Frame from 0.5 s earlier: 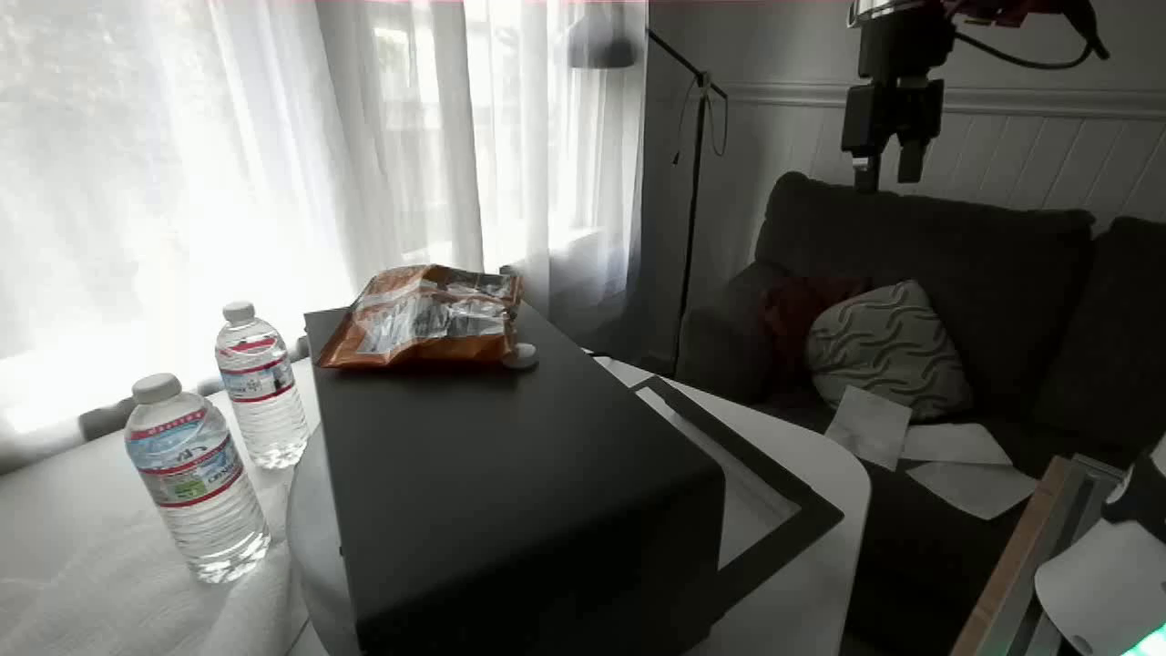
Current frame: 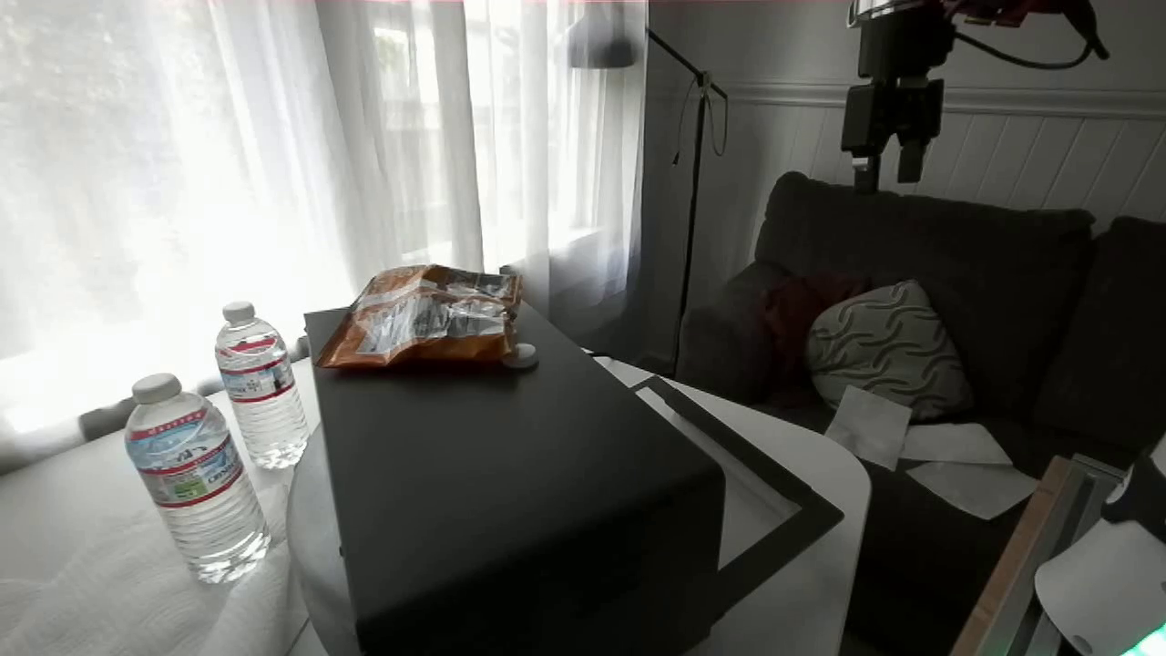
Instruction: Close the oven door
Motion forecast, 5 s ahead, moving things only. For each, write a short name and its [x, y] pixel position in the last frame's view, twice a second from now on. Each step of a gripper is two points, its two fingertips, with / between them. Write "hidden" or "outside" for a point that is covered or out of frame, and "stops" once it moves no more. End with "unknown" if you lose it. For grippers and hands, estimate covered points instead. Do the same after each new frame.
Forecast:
gripper: [907, 181]/[867, 193] [883, 225]/[849, 237] [810, 297]/[783, 304] [752, 306]/[733, 312] [743, 316]/[727, 319] [713, 357]/[698, 354] [698, 375]/[683, 368] [677, 386]/[661, 372] [664, 395]/[649, 377] [668, 394]/[653, 373] [670, 392]/[656, 369]

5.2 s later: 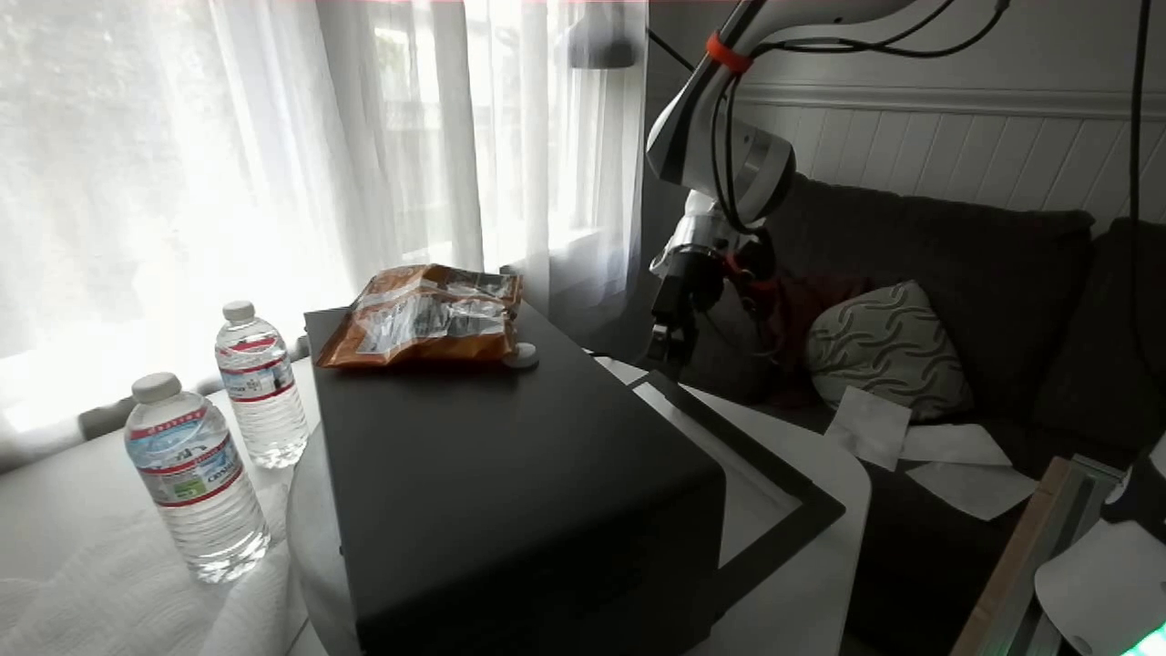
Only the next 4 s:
oven door with white handle: [674, 477] [673, 462] [667, 450] [656, 443] [639, 441] [626, 444] [618, 448] stops
gripper: [670, 389]/[658, 364] [666, 366]/[663, 335] [656, 347]/[667, 316] [633, 337]/[661, 315] [609, 336]/[650, 334] [595, 328]/[645, 336] [615, 289]/[655, 290] [697, 272]/[715, 262] [780, 221]/[778, 212]

